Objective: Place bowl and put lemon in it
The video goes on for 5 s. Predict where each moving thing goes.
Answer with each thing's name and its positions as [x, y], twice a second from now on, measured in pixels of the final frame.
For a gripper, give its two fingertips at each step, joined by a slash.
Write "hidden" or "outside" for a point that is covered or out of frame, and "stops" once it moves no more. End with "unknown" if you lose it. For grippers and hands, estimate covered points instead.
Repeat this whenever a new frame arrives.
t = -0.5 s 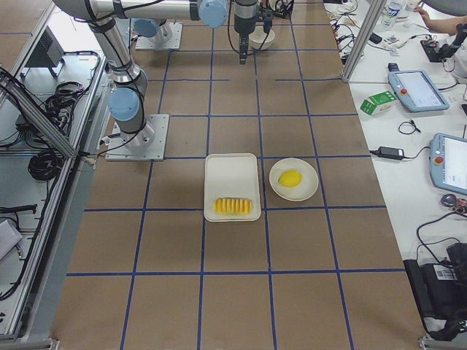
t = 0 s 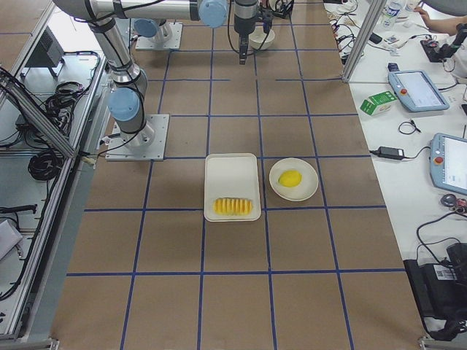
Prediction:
white bowl: [261, 39] hidden hidden hidden [261, 39] [261, 39] [262, 37] [263, 35] [263, 51] [260, 64] [258, 70]
yellow lemon: [290, 179] [290, 179] [290, 179] [290, 179] [290, 179] [290, 179] [290, 179] [290, 179] [289, 174] [288, 155] [285, 122]
right gripper (near arm): [242, 64]/[244, 58] [247, 77]/[249, 70] [253, 91]/[254, 84] [269, 125]/[270, 117] [286, 159]/[286, 149] [292, 177]/[291, 167] [293, 186]/[291, 174] [293, 189]/[291, 177] [292, 184]/[291, 173] [289, 164]/[289, 154] [284, 131]/[286, 121]
left gripper (far arm): outside outside outside outside [260, 32]/[260, 28] [260, 33]/[260, 29] [261, 31]/[261, 29] [262, 29]/[262, 27] [261, 44]/[261, 42] [258, 57]/[259, 54] [256, 62]/[257, 58]

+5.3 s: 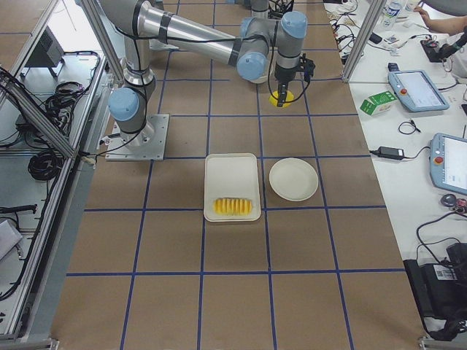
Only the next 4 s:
yellow lemon: [282, 98] [271, 78] [260, 62] [260, 62] [260, 62] [259, 65] [257, 67] stops
right gripper (near arm): [280, 107]/[282, 98] [270, 85]/[272, 77] [260, 69]/[261, 62] [259, 69]/[261, 62] [259, 69]/[261, 62] [259, 68]/[260, 61] [259, 67]/[260, 61] [258, 66]/[260, 60] [257, 63]/[258, 57]

